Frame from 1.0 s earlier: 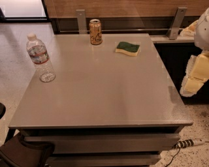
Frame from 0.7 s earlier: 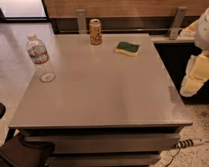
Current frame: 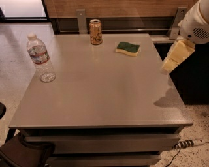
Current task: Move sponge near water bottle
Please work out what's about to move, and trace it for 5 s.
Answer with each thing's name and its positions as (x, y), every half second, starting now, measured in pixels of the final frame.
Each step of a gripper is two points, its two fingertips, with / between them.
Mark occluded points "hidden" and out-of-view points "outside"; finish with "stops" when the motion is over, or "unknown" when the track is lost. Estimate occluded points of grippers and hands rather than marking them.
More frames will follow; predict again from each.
cream robot gripper: (164, 73)/(162, 69) (152, 61)/(151, 57) (140, 46)/(141, 43) (131, 39)/(136, 34) (129, 41)/(134, 37) (126, 47)/(131, 43) (124, 52)/(129, 48) (123, 55)/(128, 50) (122, 58)/(128, 53) (122, 57)/(128, 52) (124, 55)/(130, 50)

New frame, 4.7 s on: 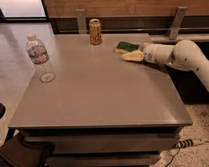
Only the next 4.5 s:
green and yellow sponge: (128, 49) (128, 48) (128, 47) (128, 46) (127, 44) (124, 44) (115, 45) (98, 49) (82, 53) (75, 59)
cream robot gripper: (122, 57)/(129, 52) (125, 55)/(131, 48) (127, 52)/(133, 45) (126, 51)/(133, 43) (126, 49)/(132, 42) (123, 49)/(129, 41) (116, 50)/(122, 42) (98, 55)/(105, 45) (80, 59)/(89, 49) (74, 64)/(83, 53)

